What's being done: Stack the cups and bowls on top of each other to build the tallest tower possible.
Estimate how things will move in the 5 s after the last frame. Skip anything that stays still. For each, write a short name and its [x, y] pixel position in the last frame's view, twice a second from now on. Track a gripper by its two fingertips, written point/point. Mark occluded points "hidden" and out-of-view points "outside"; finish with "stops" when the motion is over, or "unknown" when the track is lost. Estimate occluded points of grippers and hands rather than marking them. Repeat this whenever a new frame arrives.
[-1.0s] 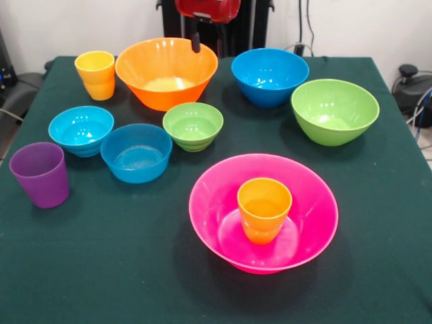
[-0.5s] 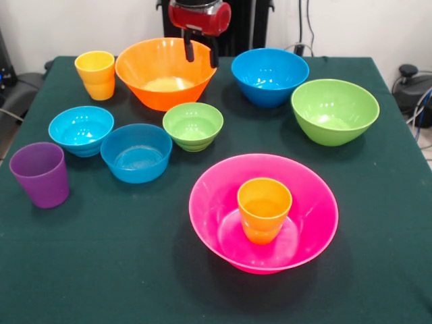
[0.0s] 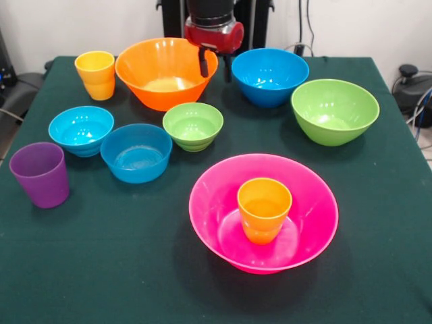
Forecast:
large orange bowl: [167, 73] [171, 76] [171, 76] [173, 74] [180, 69] [182, 65] [173, 72] [179, 64] [191, 53] [183, 51] [187, 54]
gripper: [226, 82]/[209, 78] [237, 78]/[219, 75] [235, 78]/[217, 75] [233, 78]/[216, 74] [236, 84]/[219, 80] [231, 87]/[221, 84] [223, 83]/[216, 80] [212, 65]/[211, 65] [217, 42]/[217, 42] [217, 39]/[217, 39] [221, 42]/[221, 42]

